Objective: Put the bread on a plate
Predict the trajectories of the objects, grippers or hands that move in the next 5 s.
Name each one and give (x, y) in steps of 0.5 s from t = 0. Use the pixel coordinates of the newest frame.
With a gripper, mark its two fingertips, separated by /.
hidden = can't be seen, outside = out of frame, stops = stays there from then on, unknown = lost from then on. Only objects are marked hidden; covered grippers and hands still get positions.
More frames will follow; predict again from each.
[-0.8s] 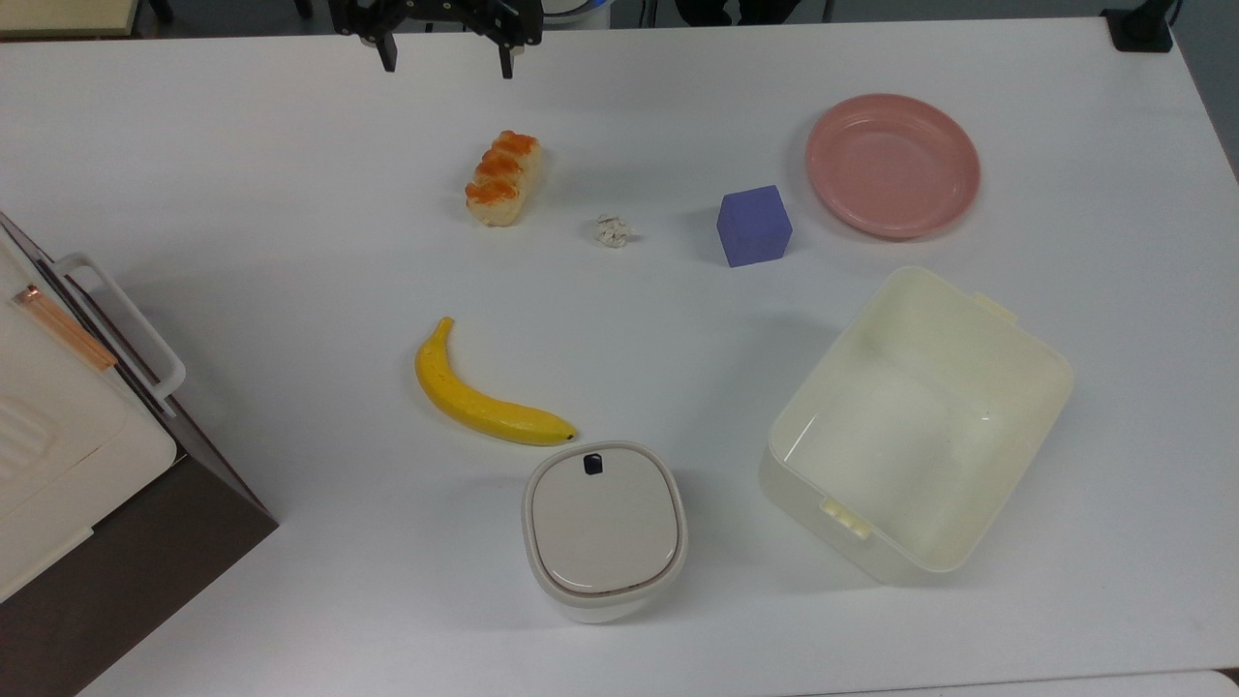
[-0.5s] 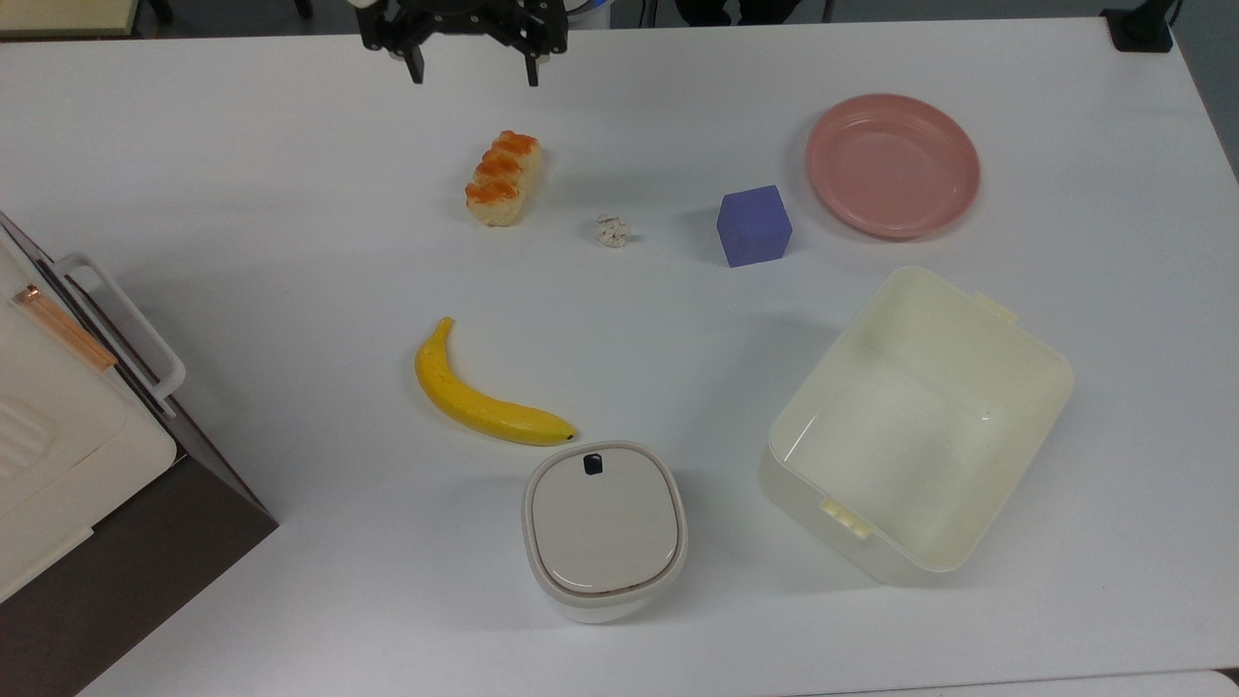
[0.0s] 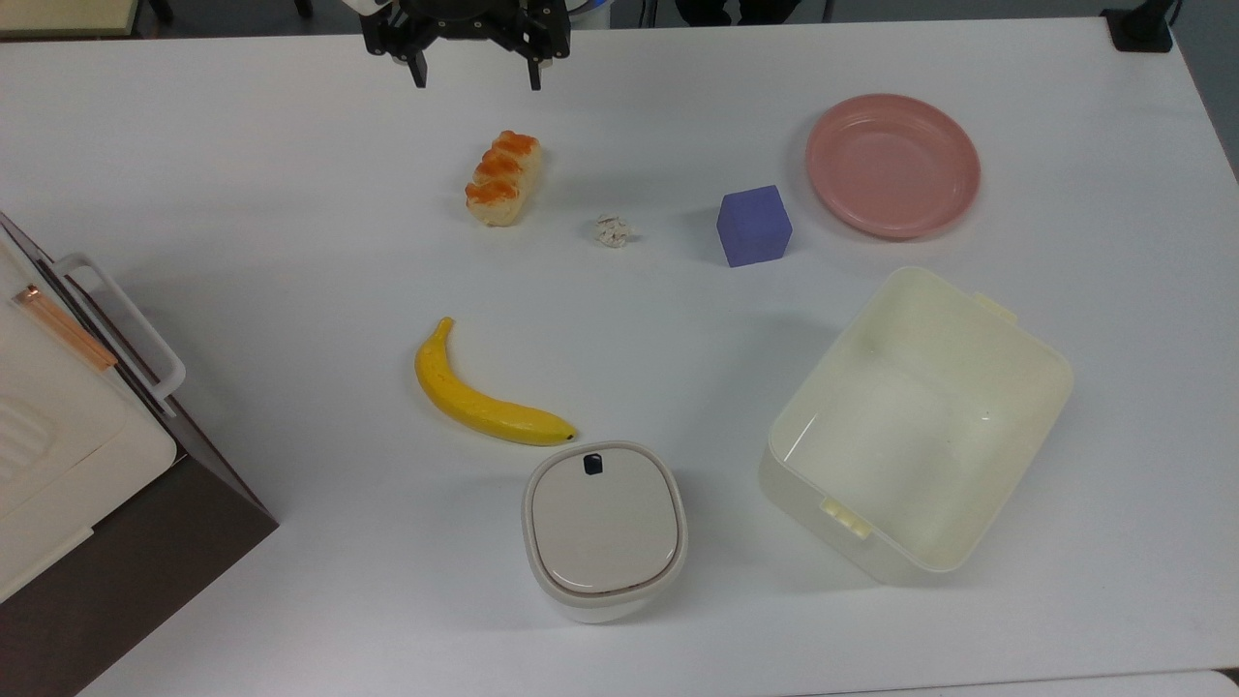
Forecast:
golden toasted bread roll: (503, 178) (503, 178) (503, 178) (503, 178) (499, 178) (497, 179) (583, 168) (786, 135) (878, 154) (885, 168) (885, 168)
black two-finger gripper: (420, 87)/(536, 89) (465, 116)/(576, 113) (543, 165)/(638, 158) (479, 151)/(566, 170) (469, 163)/(536, 179) (471, 176)/(517, 186) (561, 162)/(604, 165) (762, 132)/(806, 129) (860, 122)/(926, 122) (842, 115)/(935, 119) (610, 85)/(720, 89)

